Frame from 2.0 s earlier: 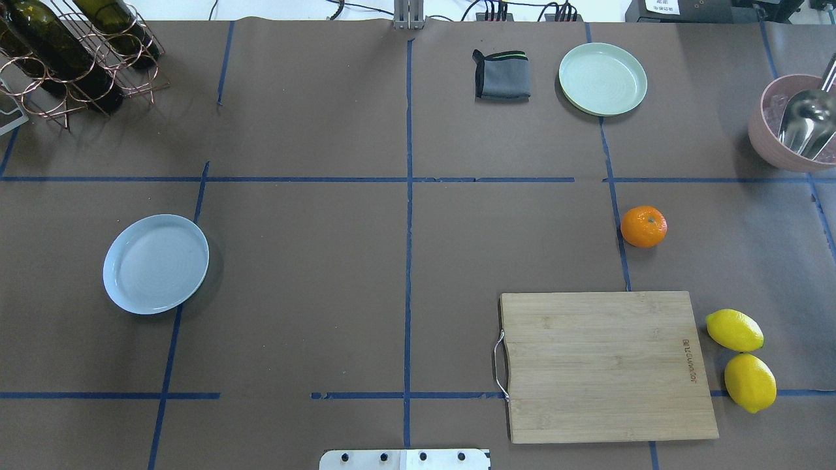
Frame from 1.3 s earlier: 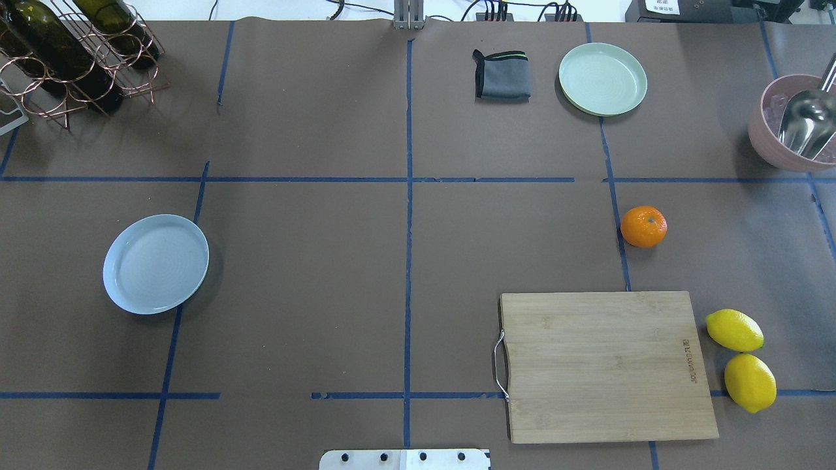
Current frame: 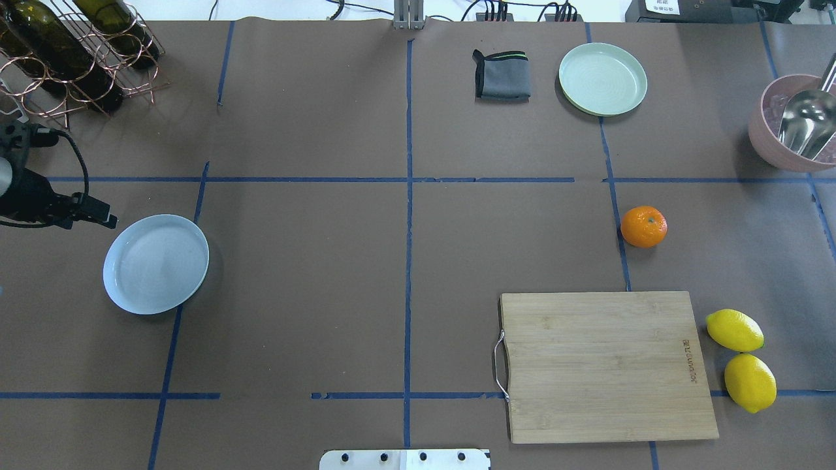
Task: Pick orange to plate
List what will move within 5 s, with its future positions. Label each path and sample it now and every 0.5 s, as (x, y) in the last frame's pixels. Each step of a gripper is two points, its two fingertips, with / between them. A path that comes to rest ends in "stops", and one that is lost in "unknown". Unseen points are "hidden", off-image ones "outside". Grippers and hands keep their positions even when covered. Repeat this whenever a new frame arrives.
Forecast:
light blue plate: (155, 264) (156, 264) (161, 263) (241, 253) (321, 243) (401, 233) (412, 236) (419, 240) stops
robot's left gripper: (73, 226)/(114, 226) (97, 249)/(132, 250) (116, 253)/(124, 254) (143, 240)/(144, 240) (274, 218)/(276, 218) (354, 243)/(356, 242) (371, 248)/(373, 247) (359, 247)/(387, 238) (340, 244)/(383, 230) stops
robot's right gripper: outside outside outside outside (826, 203)/outside (816, 202)/outside (787, 207)/(827, 198) (712, 193)/(755, 190) (643, 194)/(689, 194) (629, 214)/(676, 211) (623, 225)/(669, 222)

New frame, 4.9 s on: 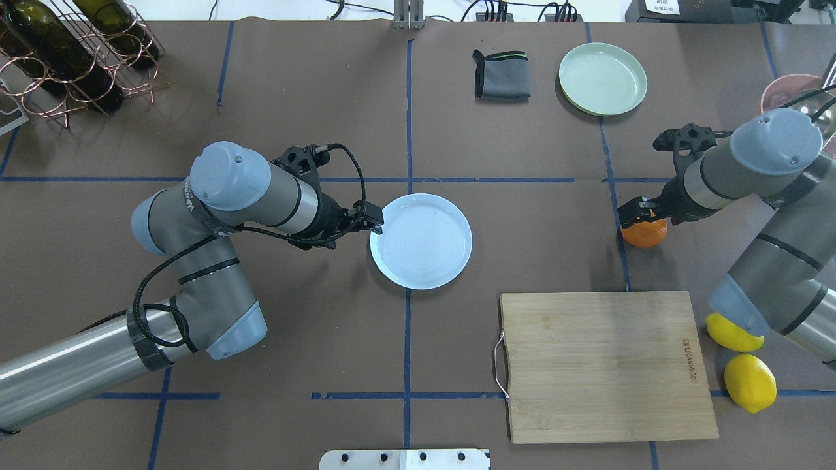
orange: (643, 227) (643, 227) (625, 224) (568, 215) (501, 215) (435, 230) (431, 233) (427, 236) stops
robot's left gripper: (337, 244)/(379, 230) (336, 240)/(379, 227) (333, 238)/(376, 224) (330, 231)/(373, 216) (281, 218)/(324, 204) (261, 218)/(305, 207) stops
robot's right gripper: (624, 224)/(669, 221) (621, 231)/(666, 226) (620, 228)/(661, 224) (595, 211)/(634, 209) (473, 214)/(513, 223) (412, 222)/(451, 233) (404, 220)/(442, 231) (403, 231)/(440, 241) (406, 232)/(443, 242) (404, 229)/(449, 241) (402, 218)/(450, 231)

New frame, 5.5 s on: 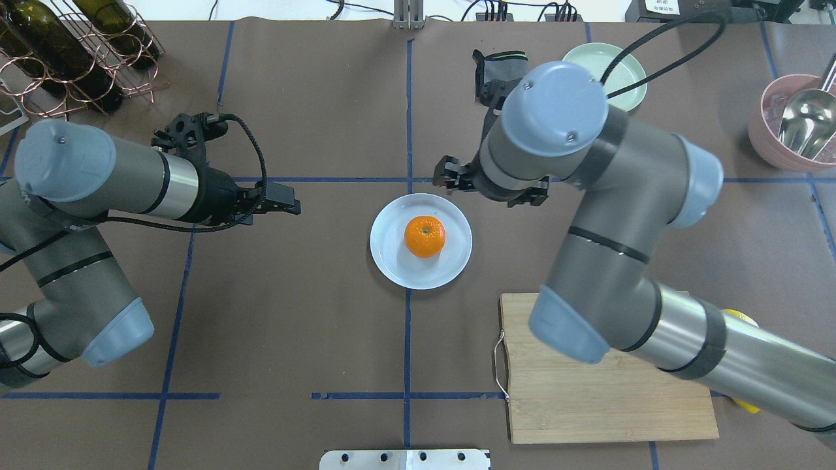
robot's left gripper: (253, 218)/(296, 209) (150, 191)/(194, 196) outside/(6, 152) outside outside outside outside outside stops
robot's right gripper: (454, 190)/(509, 201) (593, 161)/(648, 157) (741, 128)/(796, 115) outside outside outside outside outside outside outside outside

